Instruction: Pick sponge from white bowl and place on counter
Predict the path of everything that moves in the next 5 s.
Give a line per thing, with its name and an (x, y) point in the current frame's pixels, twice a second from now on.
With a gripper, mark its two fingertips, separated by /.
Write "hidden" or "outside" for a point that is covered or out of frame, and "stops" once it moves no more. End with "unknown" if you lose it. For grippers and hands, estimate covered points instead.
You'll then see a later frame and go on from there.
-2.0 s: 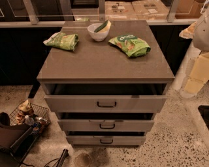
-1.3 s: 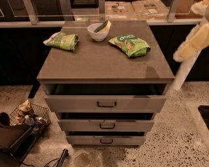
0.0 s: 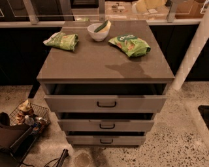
robot gripper: (134, 10)/(147, 0) (130, 7)/(143, 0) (122, 10)/(135, 0) (110, 15)/(122, 0) (100, 18)/(116, 0) (99, 16)/(120, 7) (97, 14)/(120, 12) (95, 13)/(119, 17) (92, 12)/(118, 21) (91, 12)/(115, 23) (92, 12)/(115, 25)

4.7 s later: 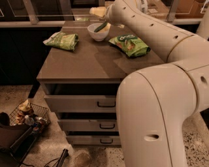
green and yellow sponge: (103, 27) (103, 27) (102, 27) (102, 28) (102, 28) (100, 28) (99, 28) (98, 27) (96, 23) (99, 16) (103, 10)
white bowl: (98, 32) (98, 32) (98, 32) (98, 32) (98, 32) (96, 32) stops
robot gripper: (90, 11)/(114, 24) (92, 12)/(115, 26) (94, 14)/(113, 26) (96, 17)/(111, 26) (97, 19)/(109, 26) (100, 22)/(106, 27) (99, 23)/(105, 28) (98, 20)/(104, 26) (97, 14)/(103, 19) (99, 6)/(105, 11) (103, 2)/(109, 6)

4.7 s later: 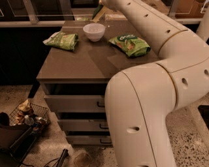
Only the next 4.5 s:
green and yellow sponge: (99, 13) (104, 9) (109, 4) (116, 8) (121, 27) (114, 53) (102, 59) (92, 60) (87, 61) (84, 62)
robot gripper: (100, 3)/(106, 9) (105, 1)/(111, 4) (110, 0)/(117, 0) (118, 4)/(124, 5) (123, 15)/(130, 22) (116, 42)/(123, 48) (105, 50)/(112, 56) (95, 52)/(102, 59) (87, 51)/(99, 60) (82, 50)/(97, 61)

